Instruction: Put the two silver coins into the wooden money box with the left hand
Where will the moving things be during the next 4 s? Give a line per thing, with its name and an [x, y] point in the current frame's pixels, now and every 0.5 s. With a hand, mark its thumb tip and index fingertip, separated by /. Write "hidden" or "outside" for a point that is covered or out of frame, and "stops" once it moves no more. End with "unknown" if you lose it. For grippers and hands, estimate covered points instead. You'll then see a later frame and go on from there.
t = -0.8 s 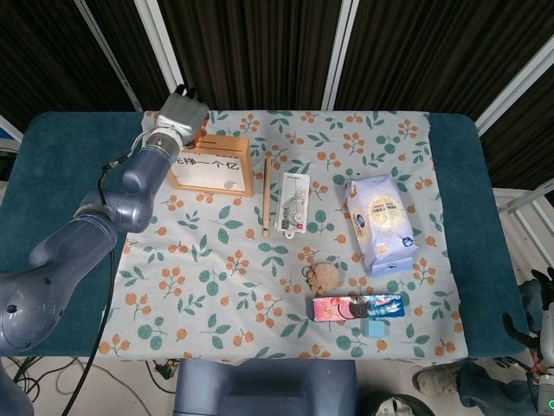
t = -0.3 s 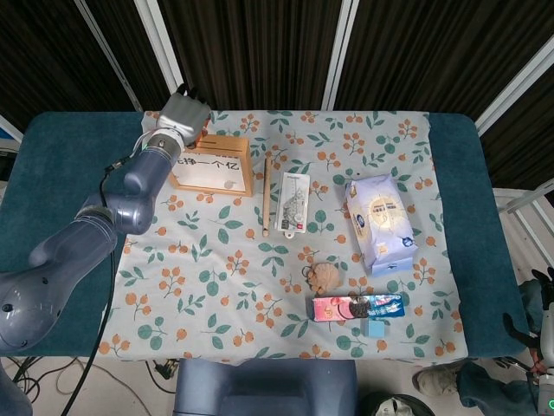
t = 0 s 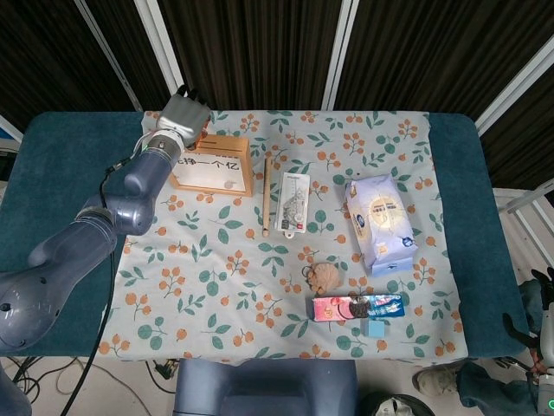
silver coin: [229, 185] [229, 185] [229, 185] [229, 185] [231, 185] [240, 185] stops
left robot hand: [203, 133]/[206, 128] [203, 133]/[205, 129] [203, 134]/[205, 130] [202, 136]/[204, 132] [199, 143]/[204, 131] [194, 142]/[202, 125] [168, 130]/[177, 107] [98, 198]/[104, 169] [87, 269]/[88, 231]
right robot hand: [505, 314]/[532, 270] [505, 314]/[532, 270] [505, 314]/[532, 270] [505, 313]/[532, 270] [505, 313]/[533, 270] [505, 312]/[533, 269] [504, 310]/[529, 265] [486, 305]/[501, 257] [469, 310]/[472, 262]

